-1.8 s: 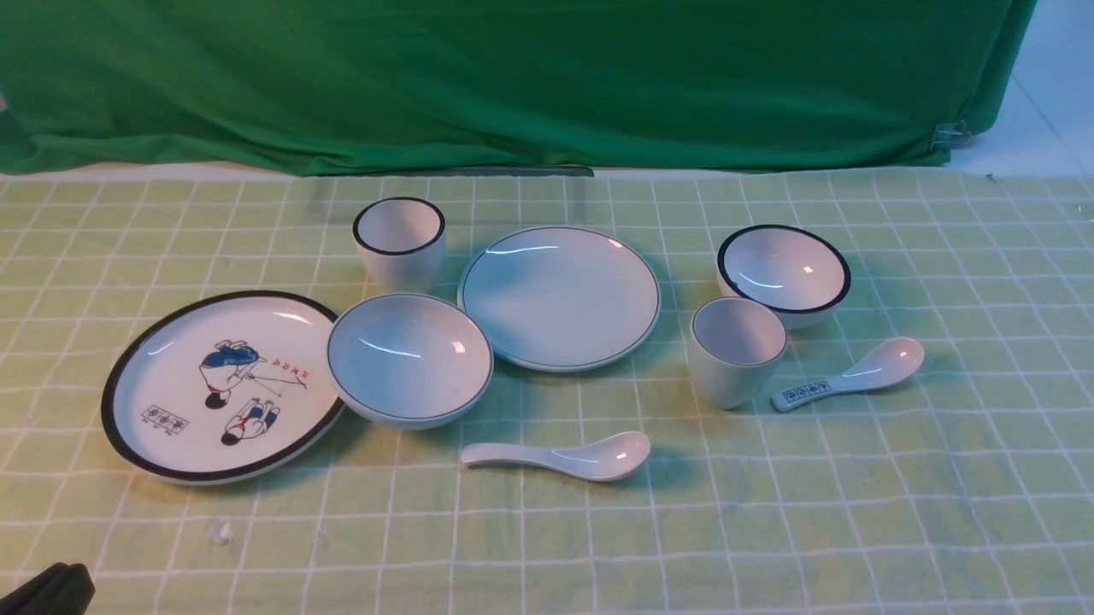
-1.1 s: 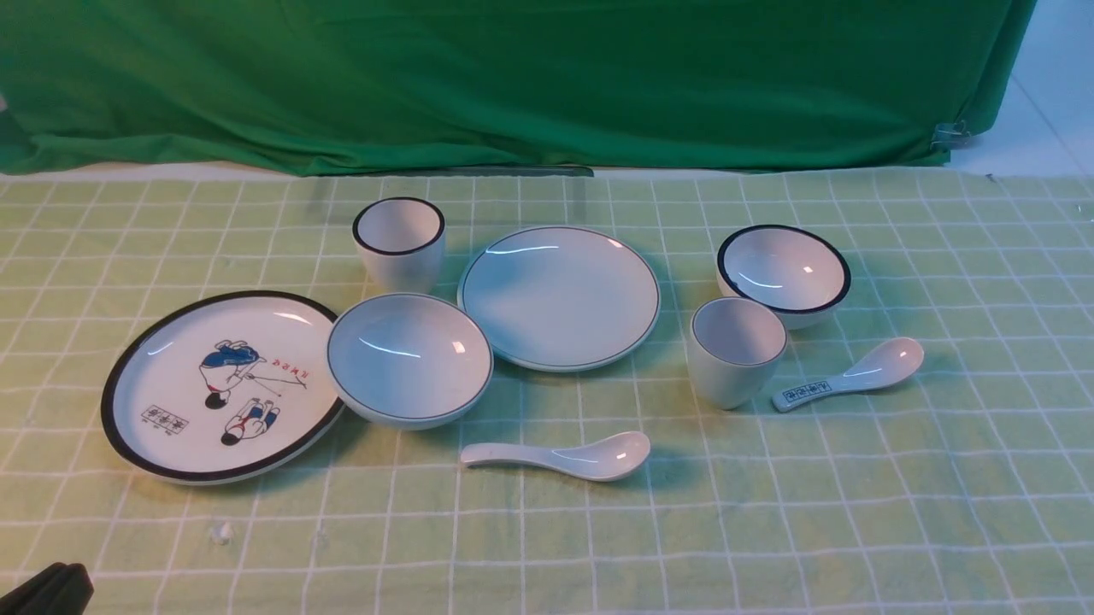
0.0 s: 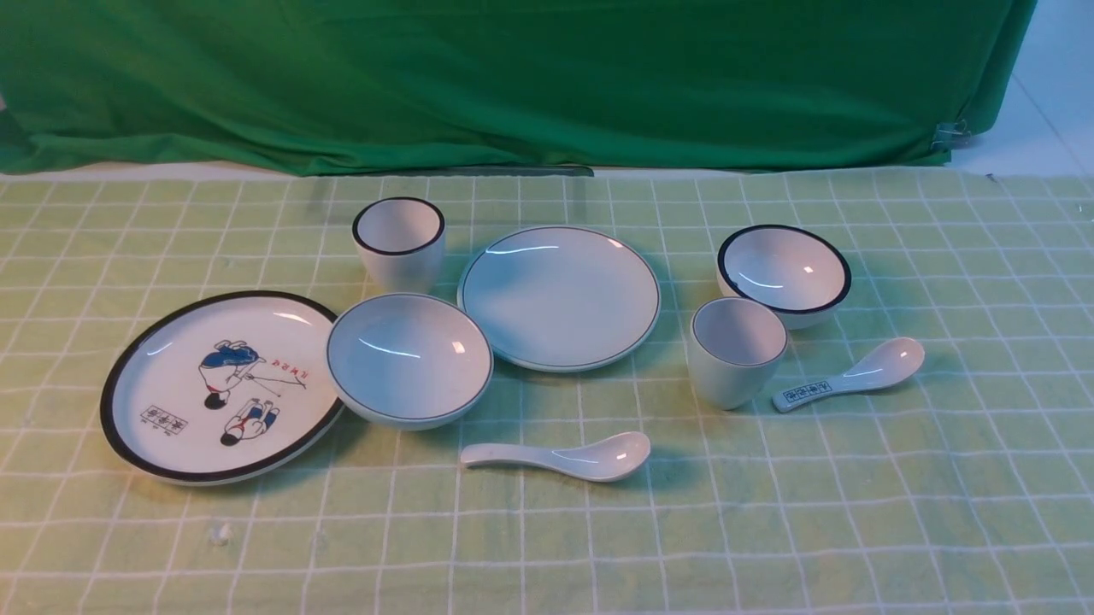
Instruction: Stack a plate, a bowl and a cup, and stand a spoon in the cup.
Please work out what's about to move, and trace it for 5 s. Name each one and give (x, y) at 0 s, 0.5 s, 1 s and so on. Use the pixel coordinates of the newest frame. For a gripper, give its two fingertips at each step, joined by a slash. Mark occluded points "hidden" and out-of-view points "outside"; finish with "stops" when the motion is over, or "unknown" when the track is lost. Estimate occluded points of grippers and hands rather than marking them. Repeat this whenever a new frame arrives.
white bowl with thin rim line: (410, 360) (410, 360) (410, 360) (409, 359) (458, 313) (552, 265) (570, 274) stops
white cup with thin rim line: (737, 352) (737, 352) (737, 352) (737, 352) (737, 352) (737, 352) (737, 352) (737, 352) (737, 352) (672, 292) (595, 241)
robot's left gripper: outside outside (242, 328)/(253, 328) (289, 339)/(340, 342) (328, 310)/(332, 310) (497, 254)/(501, 254) (507, 255)/(513, 256) (444, 201)/(486, 213) (296, 124)/(297, 125) (129, 472)/(130, 473) (146, 397)/(147, 397)
robot's right gripper: outside outside (1047, 456)/(1052, 454) (941, 456)/(949, 452) (933, 437)/(944, 431) (911, 447)/(925, 441) (906, 457)/(922, 450) (876, 440)/(931, 417) (762, 383)/(810, 367) (745, 384)/(753, 379) (636, 234)/(644, 229)

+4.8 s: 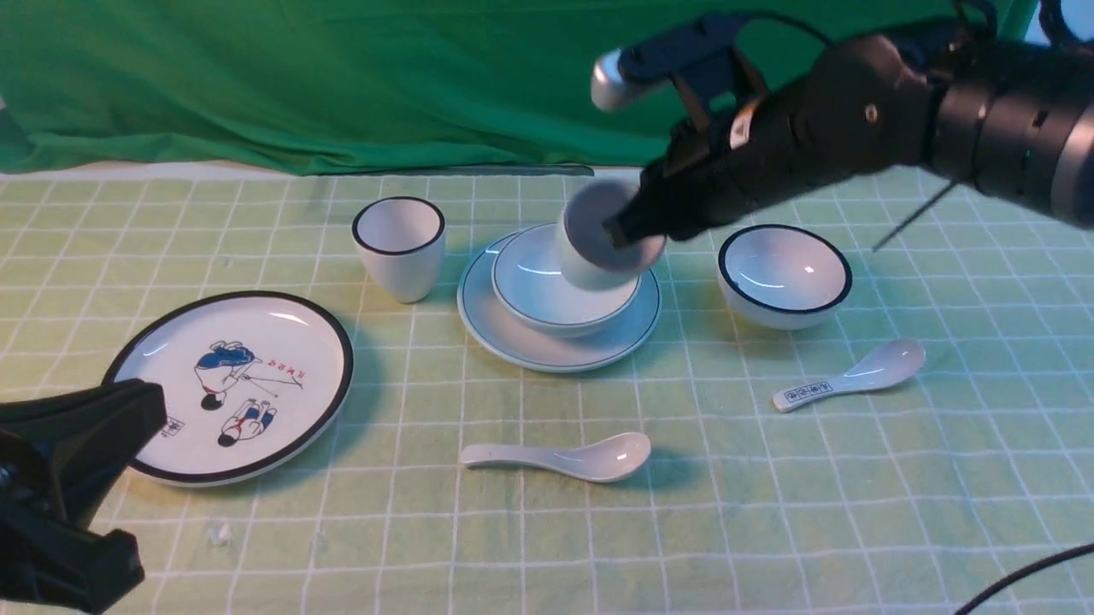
white cup with thin rim line: (610, 232) (571, 255) (571, 265) stops
plain white spoon: (562, 458) (562, 458) (562, 458) (562, 458) (558, 450) (552, 437) (545, 425) (594, 205) (548, 105) (561, 164) (559, 205)
robot's left gripper: (145, 403)/(146, 404) (143, 395)/(146, 396) (139, 394)/(142, 394) (138, 393)/(141, 394) (135, 391)/(138, 393) (184, 462)/(186, 463) (224, 490)/(227, 490) (228, 475)/(231, 476) (232, 468)/(235, 468) stops
robot's right gripper: (662, 268)/(671, 262) (615, 272)/(623, 268) (616, 282)/(624, 278) (596, 262)/(630, 242) (545, 353)/(565, 307) (537, 500)/(544, 449) (538, 496)/(541, 477) (535, 155)/(552, 140) (519, 59)/(539, 53) (558, 180)/(576, 174) (566, 159)/(593, 147)

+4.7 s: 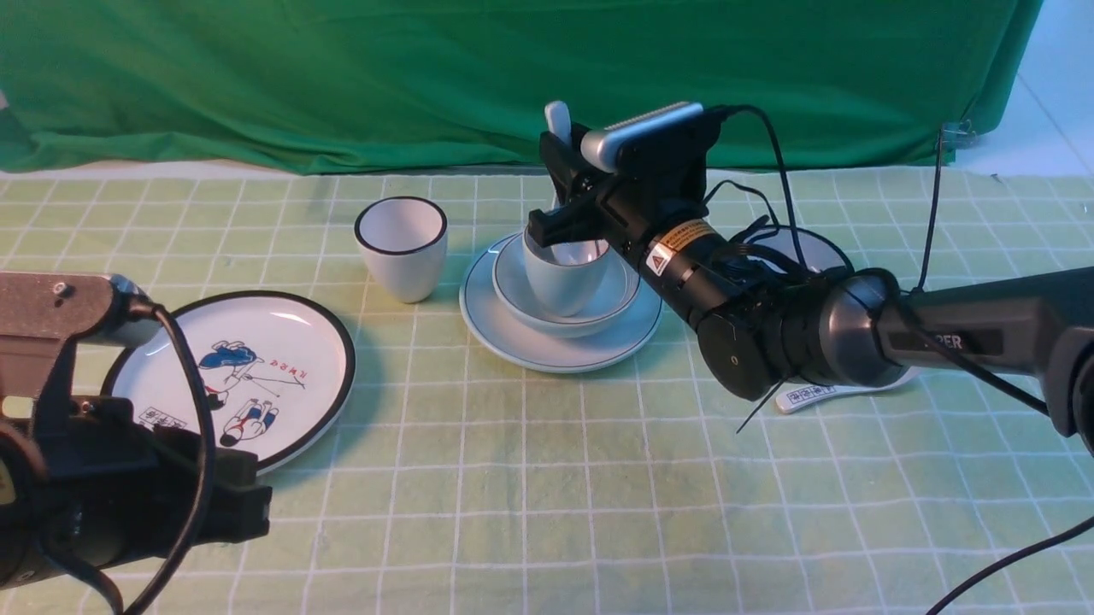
plain white spoon: (566, 193) (554, 216) stops
robot's left gripper: (232, 468)/(235, 468) (239, 443)/(242, 443) (254, 339)/(257, 340) (255, 324)/(258, 325) (255, 323)/(258, 323) (255, 318)/(258, 319) (255, 317)/(258, 317) (218, 318)/(221, 319) (74, 517)/(77, 517) (51, 579)/(54, 579) (41, 578)/(44, 578)
robot's right gripper: (554, 184)/(579, 175) (648, 40)/(656, 35) outside (1007, 537)/(1012, 532) (1023, 596)/(1026, 595) outside outside outside outside stops

